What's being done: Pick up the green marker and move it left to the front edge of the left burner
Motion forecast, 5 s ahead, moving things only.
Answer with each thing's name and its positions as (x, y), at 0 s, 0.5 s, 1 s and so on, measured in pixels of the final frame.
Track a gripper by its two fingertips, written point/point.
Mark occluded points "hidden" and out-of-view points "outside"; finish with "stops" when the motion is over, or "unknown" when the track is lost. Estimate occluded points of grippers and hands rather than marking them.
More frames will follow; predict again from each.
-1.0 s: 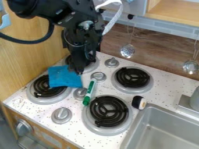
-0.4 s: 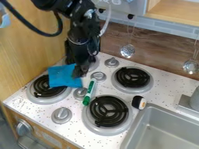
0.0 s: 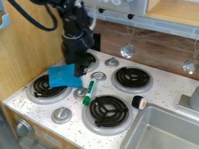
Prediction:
green marker: (90, 92) (90, 92) (90, 92) (90, 92) (90, 92) (90, 92) (89, 92) (87, 92) (80, 92) (66, 88) (54, 92)
black robot gripper: (70, 68)/(77, 77) (68, 72)/(82, 79) (72, 82)/(90, 86) (76, 88)/(95, 92) (77, 91)/(96, 94) (78, 95)/(97, 97) (81, 97)/(96, 99) (81, 99)/(90, 100) (73, 98)/(82, 100) (60, 95)/(69, 96) (47, 99)/(56, 99)

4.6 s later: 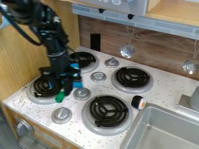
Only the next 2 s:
green marker: (64, 88) (51, 93) (47, 96) (54, 97) (61, 100)
black robot gripper: (58, 94)/(67, 96) (44, 100)/(54, 100) (38, 103)/(47, 104) (42, 105)/(50, 107) (48, 108)/(56, 111)

